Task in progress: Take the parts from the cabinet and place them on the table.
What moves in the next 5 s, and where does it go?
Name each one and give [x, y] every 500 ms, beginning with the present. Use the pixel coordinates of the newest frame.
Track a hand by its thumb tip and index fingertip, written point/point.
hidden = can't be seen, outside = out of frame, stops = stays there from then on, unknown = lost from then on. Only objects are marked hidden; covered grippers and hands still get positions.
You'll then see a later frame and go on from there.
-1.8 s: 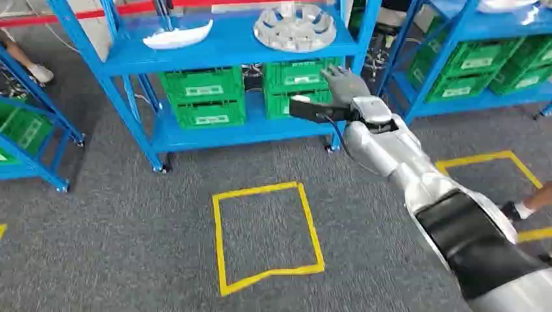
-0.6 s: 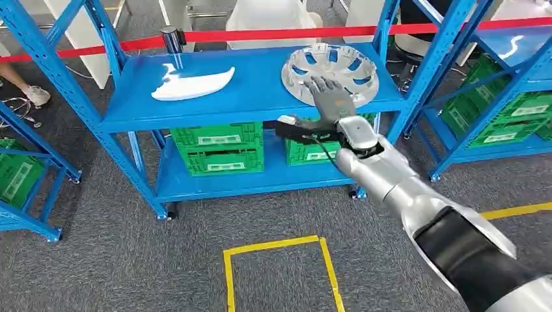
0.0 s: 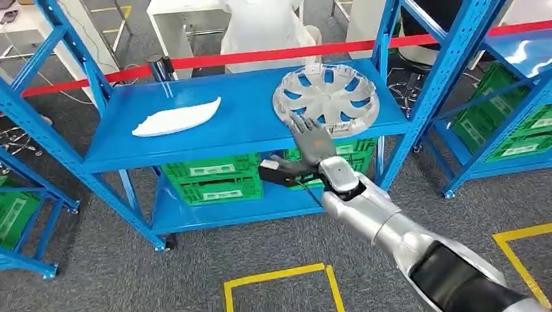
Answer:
silver plastic hubcap: [326, 101] [331, 124] [336, 148] [349, 164] [352, 169] [353, 171] [355, 171] [354, 174] [353, 177] [361, 178] [360, 165]
right robot hand: [294, 153]/[287, 119] [314, 155]/[310, 120] [333, 158]/[332, 121] [340, 172]/[340, 136] [329, 183]/[330, 147] [309, 193]/[306, 158] [307, 196]/[305, 166] [311, 203]/[308, 171] [315, 210]/[312, 177] [318, 213]/[318, 188] [318, 191]/[323, 173]

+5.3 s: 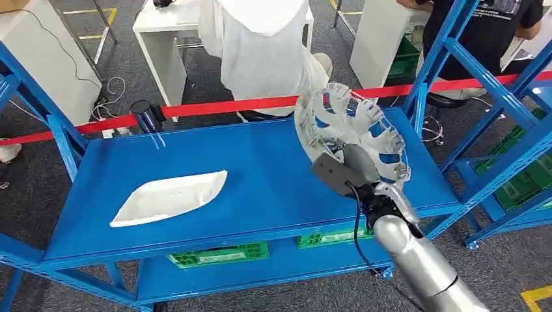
silver plastic hubcap: [352, 138] [362, 78] [369, 55] [361, 68] [353, 80] [348, 87] [341, 87] [334, 84] [332, 84] [343, 90] [353, 93]
right robot hand: [318, 150]/[328, 140] [325, 122]/[336, 94] [327, 115]/[338, 78] [318, 132]/[327, 93] [310, 145]/[321, 106] [306, 155]/[317, 117] [302, 156]/[313, 117] [297, 154]/[308, 114] [295, 153]/[307, 111] [303, 156]/[316, 116] [312, 158]/[324, 120]

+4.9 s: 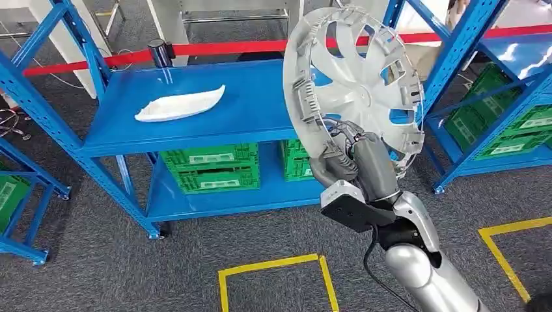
silver plastic hubcap: [354, 93] [353, 91] [353, 87] [351, 82] [345, 79] [337, 79] [338, 80] [341, 80] [346, 79] [376, 88] [394, 93]
right robot hand: [312, 159]/[324, 121] [312, 155]/[323, 116] [314, 152]/[326, 111] [309, 147]/[320, 107] [303, 143]/[314, 103] [297, 141]/[307, 100] [298, 140]/[308, 100] [298, 140]/[309, 100] [298, 139]/[309, 100] [318, 152]/[330, 114] [332, 160]/[345, 124]

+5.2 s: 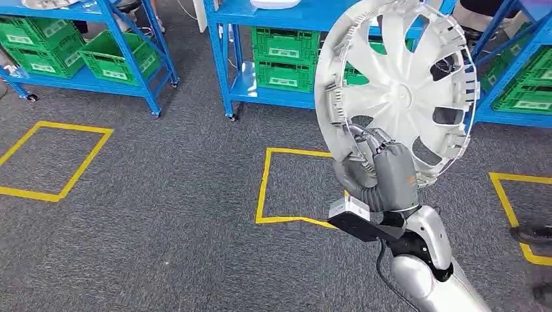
silver plastic hubcap: [397, 93] [404, 103] [406, 105] [403, 103] [407, 105] [411, 103] [401, 89] [384, 84] [375, 78] [376, 81] [369, 81]
right robot hand: [336, 161]/[348, 126] [339, 170]/[352, 134] [340, 173]/[354, 137] [338, 172]/[352, 136] [342, 173]/[357, 137] [349, 168]/[364, 132] [331, 158]/[345, 121] [314, 153]/[329, 114] [306, 149]/[319, 109] [308, 152]/[321, 113] [305, 154]/[317, 115]

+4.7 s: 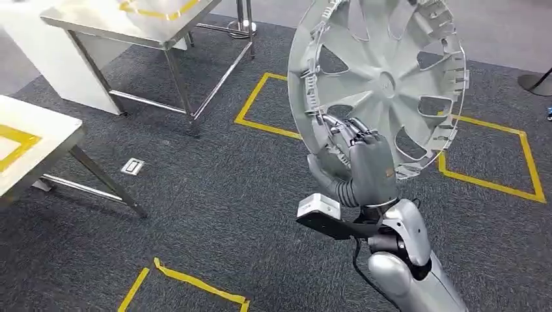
silver plastic hubcap: [378, 84] [363, 78] [349, 73] [335, 68] [378, 90] [372, 81] [367, 73] [367, 69] [366, 73] [364, 77] [363, 80]
right robot hand: [310, 155]/[323, 116] [302, 154]/[312, 115] [293, 153]/[300, 113] [284, 152]/[289, 111] [310, 157]/[323, 119] [306, 152]/[319, 113] [303, 147]/[315, 107] [304, 142]/[317, 102] [303, 144]/[316, 103] [301, 148]/[314, 108] [301, 150]/[312, 111]

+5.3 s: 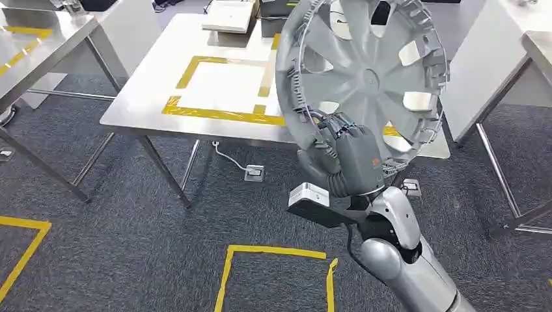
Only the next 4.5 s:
silver plastic hubcap: [362, 82] [352, 80] [351, 81] [363, 79] [395, 102] [404, 135] [405, 137] [399, 132] [388, 122] [375, 102]
right robot hand: [300, 152]/[310, 112] [294, 152]/[303, 112] [295, 150]/[302, 109] [309, 119]/[317, 89] [343, 108]/[352, 89] [359, 118]/[367, 94] [352, 83]/[358, 40] [346, 65]/[353, 12] [346, 67]/[354, 14] [346, 70]/[354, 19]

